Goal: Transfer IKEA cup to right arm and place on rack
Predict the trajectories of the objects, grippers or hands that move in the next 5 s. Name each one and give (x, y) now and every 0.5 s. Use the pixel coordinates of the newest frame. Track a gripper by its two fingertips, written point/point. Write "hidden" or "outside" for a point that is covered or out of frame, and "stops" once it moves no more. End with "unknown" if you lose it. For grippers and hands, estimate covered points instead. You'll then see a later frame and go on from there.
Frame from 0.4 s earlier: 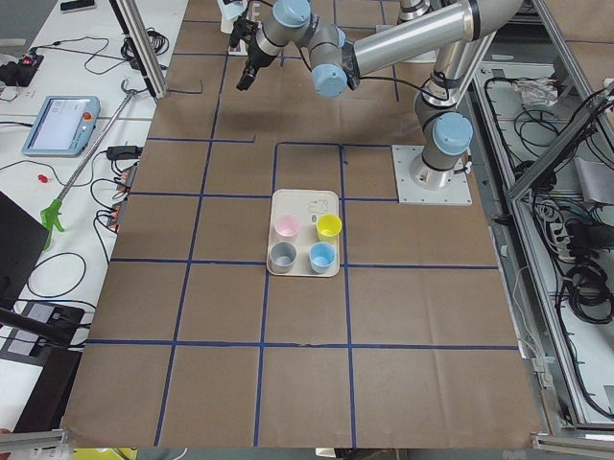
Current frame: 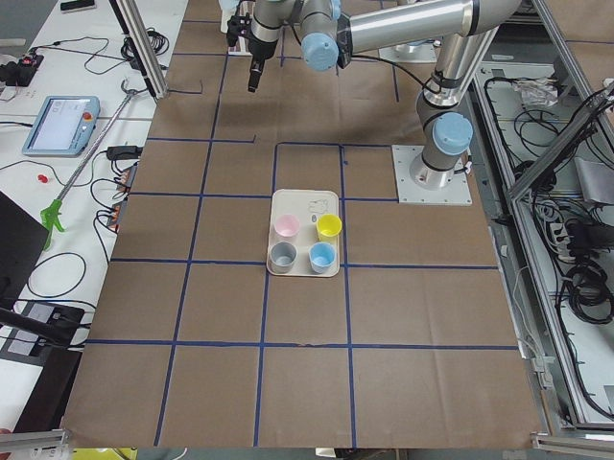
robot's left gripper: (256, 91)/(260, 70) (277, 80)/(278, 60) stops

